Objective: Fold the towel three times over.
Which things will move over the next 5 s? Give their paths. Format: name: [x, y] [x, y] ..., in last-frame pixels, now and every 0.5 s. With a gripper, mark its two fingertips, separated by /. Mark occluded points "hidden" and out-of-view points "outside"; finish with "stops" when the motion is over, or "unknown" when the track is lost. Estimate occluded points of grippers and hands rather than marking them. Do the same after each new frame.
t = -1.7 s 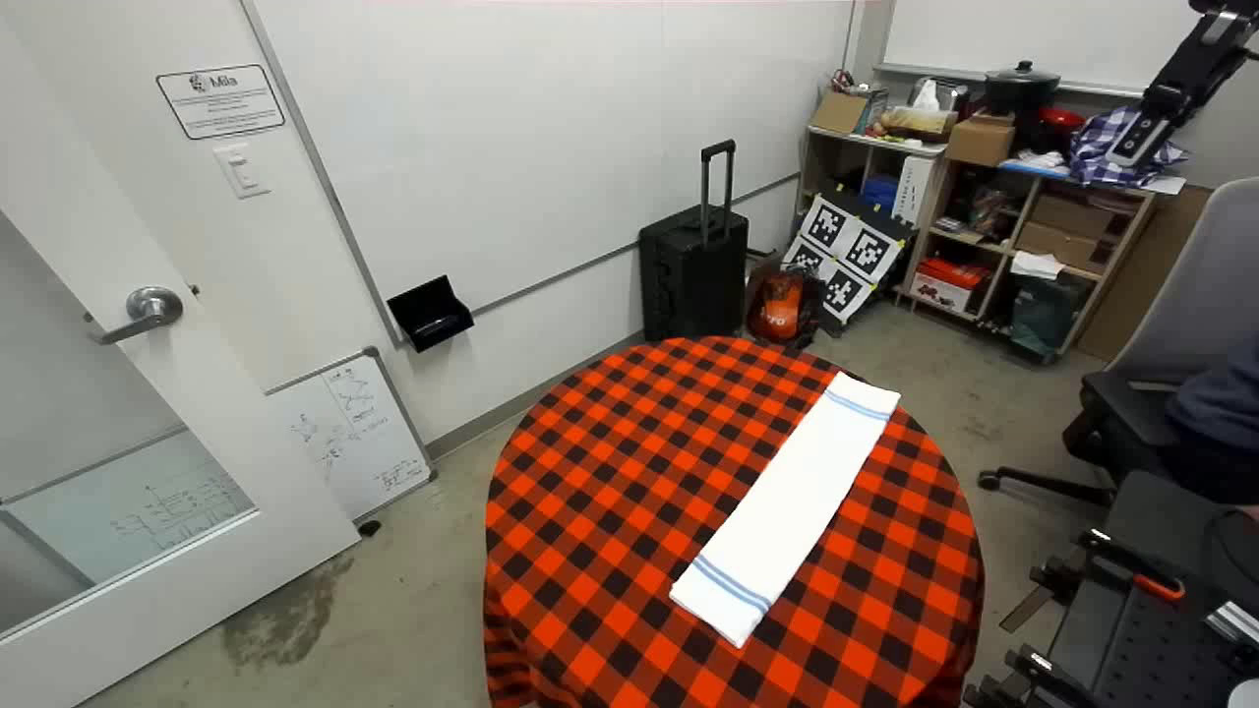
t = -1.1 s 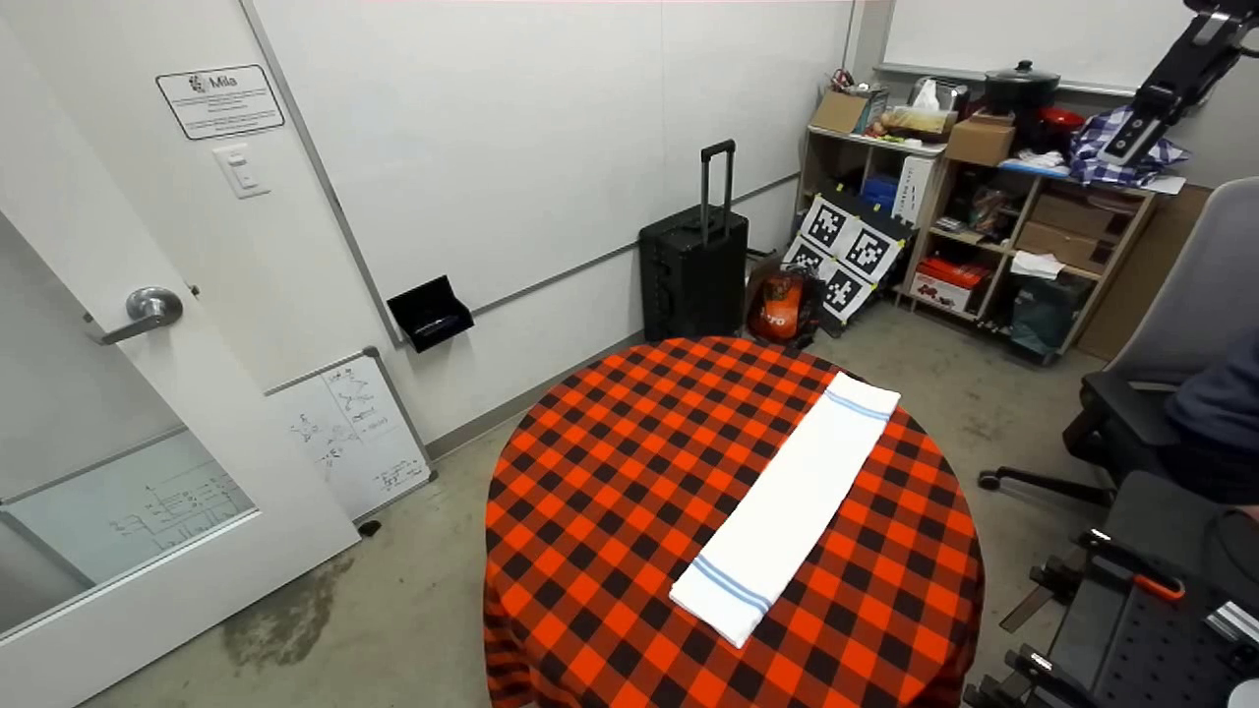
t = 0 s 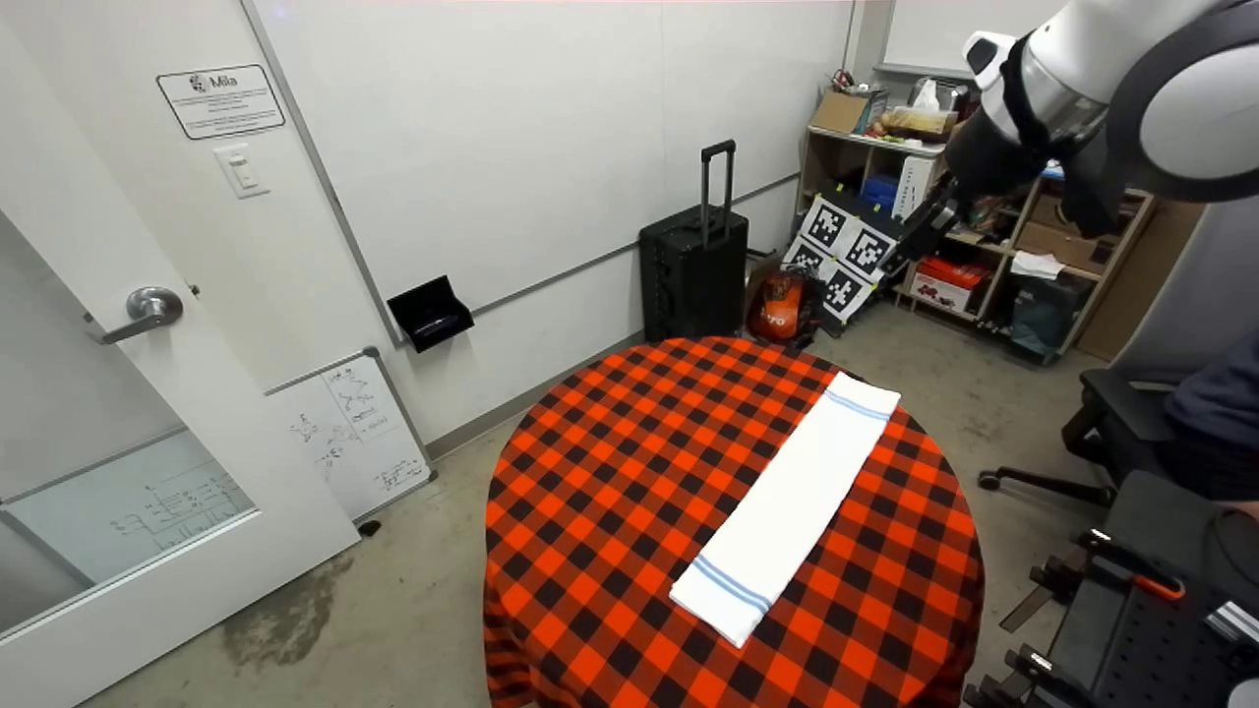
gripper: [908, 227]/[883, 267] [890, 293]/[875, 345] [893, 340]/[886, 397] [845, 388]/[826, 435] [810, 444]/[791, 494] [790, 482]/[774, 535] [758, 468]/[737, 519] [749, 486]/[729, 537] [747, 528]/[728, 583] [746, 564]/[728, 621] [737, 572]/[717, 626]

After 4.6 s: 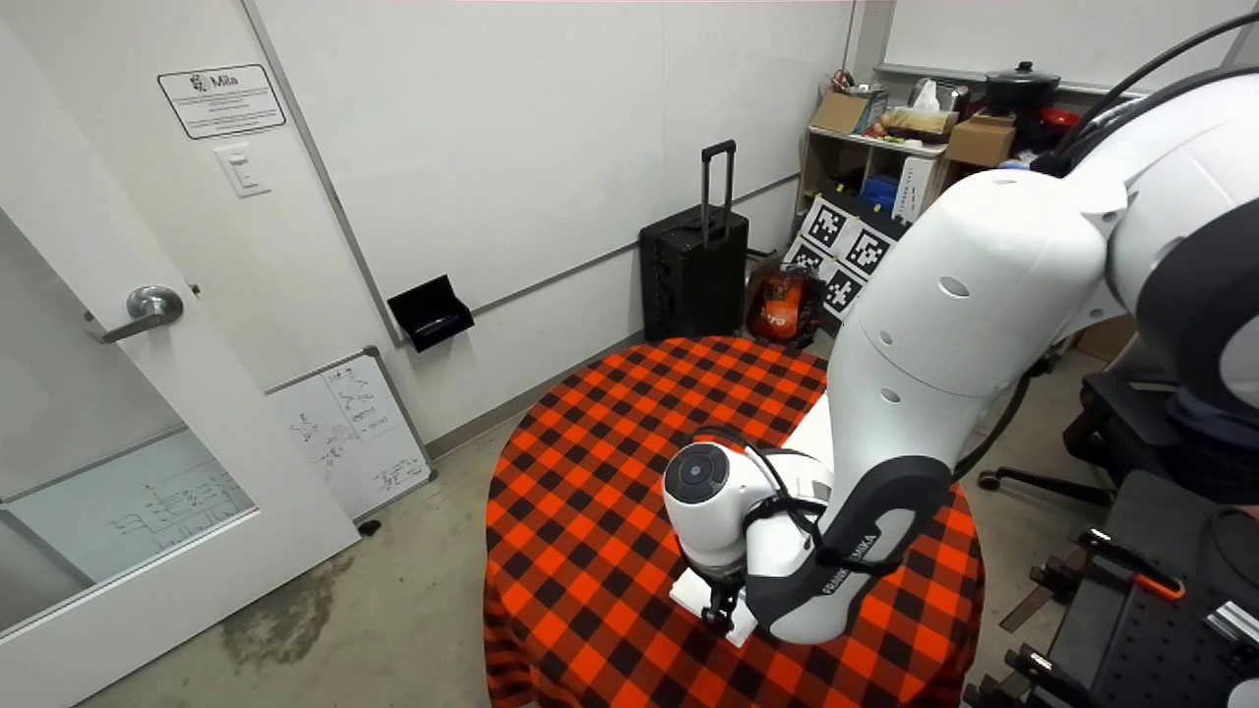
white towel with blue stripes: [789, 507] [789, 507] [789, 507] [789, 507] [789, 507] [786, 501] [788, 481] [802, 454] [812, 417] [798, 389] [812, 385]
gripper: [744, 567]/[726, 624] [735, 572]/[714, 625] [727, 586]/[707, 641] [723, 581]/[708, 637] [722, 585]/[712, 624] [702, 579]/[700, 587] [693, 520]/[692, 523] [729, 458]/[729, 461] [767, 382]/[767, 386] [780, 303]/[780, 307] [804, 253]/[803, 257]

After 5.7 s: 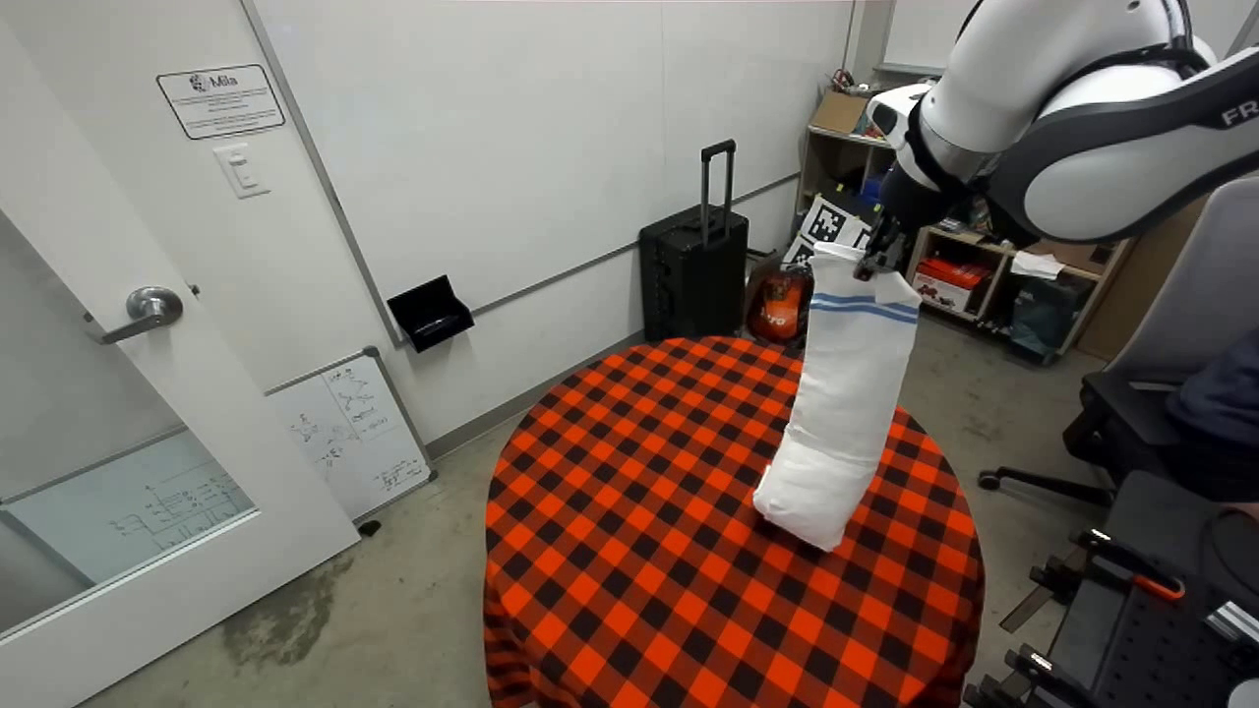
white towel with blue stripes: [838, 399] [825, 381] [824, 352] [821, 359] [823, 395] [826, 433] [816, 451] [818, 449] [825, 460] [817, 456] [801, 457]
gripper: [859, 270]/[859, 274] [837, 248]/[837, 252] [837, 208]/[837, 211] [825, 229]/[824, 233] [822, 281]/[821, 285] [828, 353]/[828, 356] [809, 396]/[808, 400] [811, 394]/[810, 397] [837, 419]/[836, 422] [813, 415]/[811, 418] [781, 406]/[779, 408]

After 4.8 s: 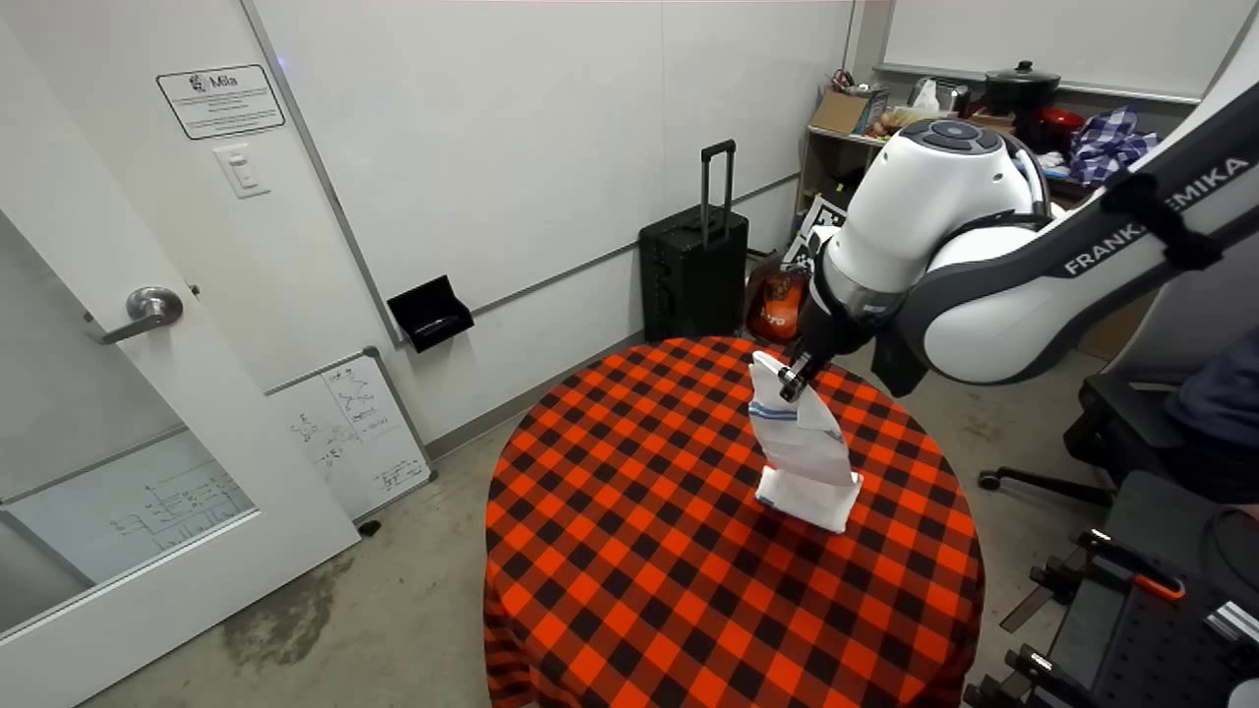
white towel with blue stripes: [805, 446] [795, 473] [797, 468] [802, 455] [818, 446] [828, 445] [827, 456] [825, 461] [822, 467] stops
gripper: [788, 393]/[785, 395] [770, 441]/[767, 443] [756, 416]/[753, 418] [804, 385]/[802, 386] [845, 351]/[843, 353] [849, 375]/[847, 377] [839, 381]/[838, 384] [836, 396]/[835, 399] [823, 404]/[822, 407] [801, 409]/[800, 411] [831, 412]/[830, 415]

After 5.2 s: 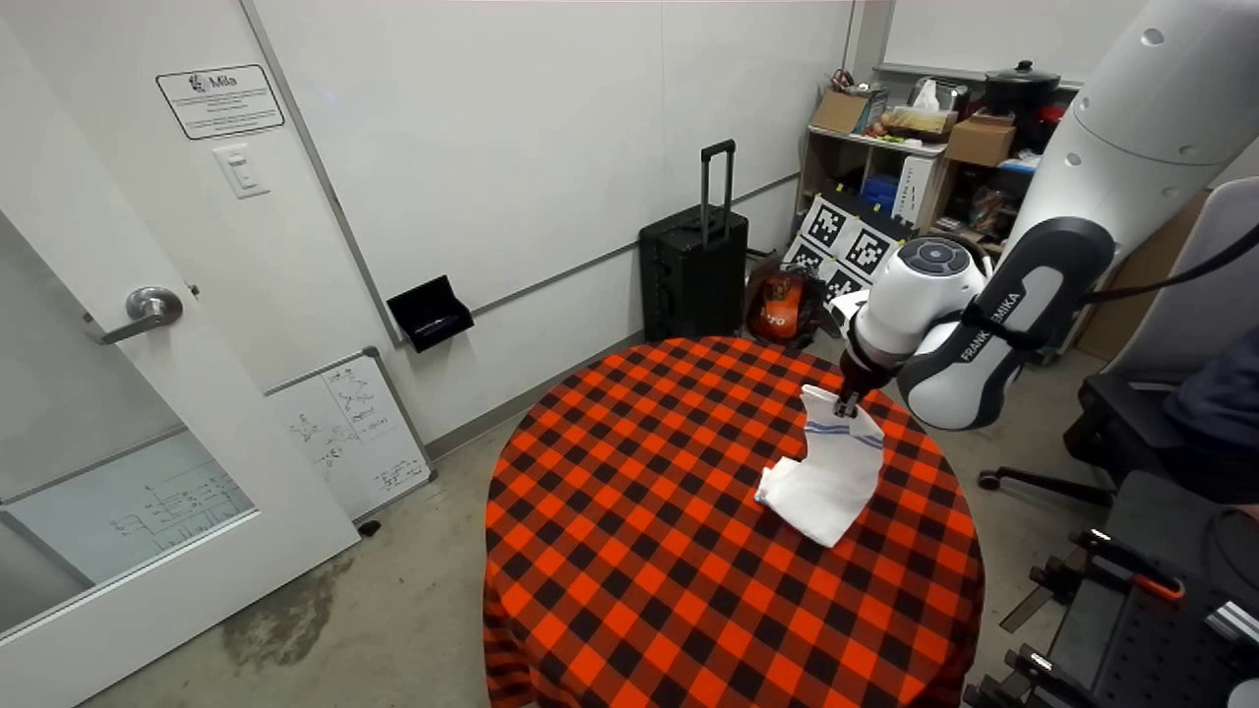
white towel with blue stripes: [826, 474] [822, 489] [818, 501] [816, 503] stops
gripper: [838, 410]/[837, 412] [828, 448]/[828, 451] [828, 499]/[828, 502] [821, 506]/[821, 510] [806, 473]/[805, 476] [798, 475]/[797, 477] [788, 488]/[786, 489] [784, 491]/[783, 492] [791, 491]/[789, 491] [789, 481]/[787, 482] [795, 475]/[793, 477]

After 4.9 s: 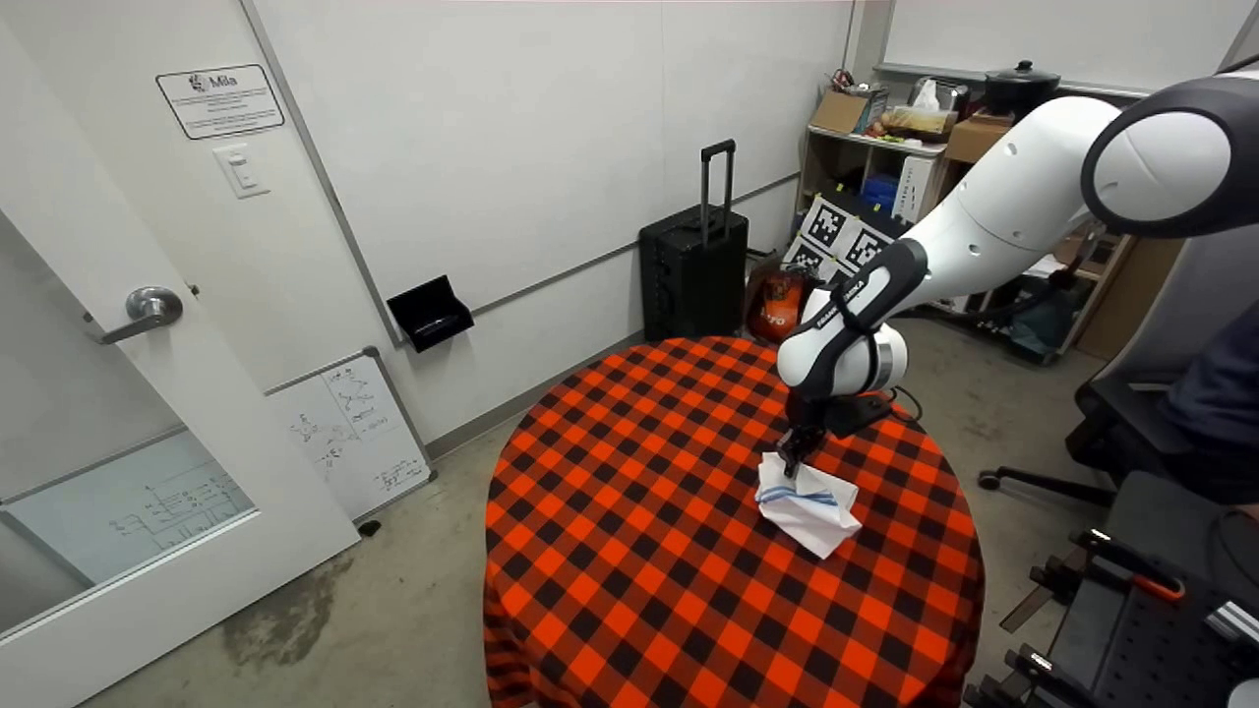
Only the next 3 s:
gripper: [794, 475]/[792, 477] [802, 473]/[798, 475] [815, 464]/[793, 476] [814, 440]/[779, 459] [830, 402]/[794, 420] [877, 351]/[844, 373] [965, 333]/[946, 361]

